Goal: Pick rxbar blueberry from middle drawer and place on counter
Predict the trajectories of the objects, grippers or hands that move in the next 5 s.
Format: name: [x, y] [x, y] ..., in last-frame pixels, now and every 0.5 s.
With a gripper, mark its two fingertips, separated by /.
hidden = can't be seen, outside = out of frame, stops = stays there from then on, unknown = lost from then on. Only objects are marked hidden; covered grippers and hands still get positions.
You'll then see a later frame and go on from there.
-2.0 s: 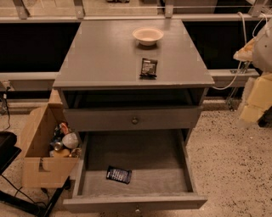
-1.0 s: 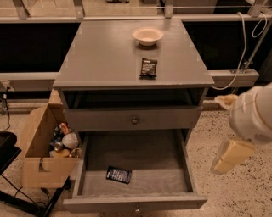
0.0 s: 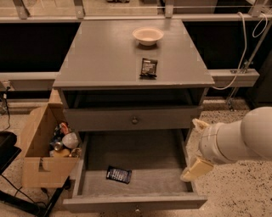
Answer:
robot gripper with yellow fingers: [182, 178]/[194, 121] [171, 183]/[178, 129] [156, 192]/[162, 145] [141, 191]/[147, 150] [130, 190]/[137, 153] [122, 188]/[129, 154] [117, 189]/[125, 157] [117, 186]/[124, 159] [118, 181]/[122, 163] [117, 178]/[120, 165] [116, 180]/[119, 167]

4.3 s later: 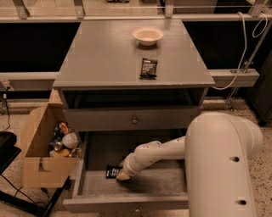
blue rxbar blueberry bar: [119, 172] [117, 174] [116, 175] [112, 176] [103, 166] [96, 130] [90, 87] [88, 51] [90, 48] [91, 51] [89, 56]
robot gripper with yellow fingers: [118, 178]/[120, 165] [116, 179]/[119, 166] [115, 181]/[118, 167] [111, 182]/[114, 168] [102, 172]/[105, 156] [94, 137]/[98, 121] [88, 93]/[92, 80] [85, 56]/[90, 45] [87, 53]/[92, 42] [88, 56]/[93, 45] [86, 60]/[91, 50]

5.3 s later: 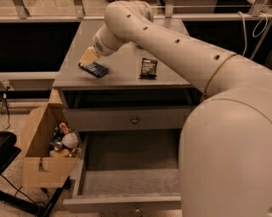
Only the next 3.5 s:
robot gripper with yellow fingers: [82, 64]/[94, 47] [78, 67]/[95, 45] [78, 66]/[98, 43] [83, 60]/[105, 40] [96, 48]/[121, 33] [98, 47]/[124, 33] [121, 41]/[144, 29] [143, 35]/[163, 25]

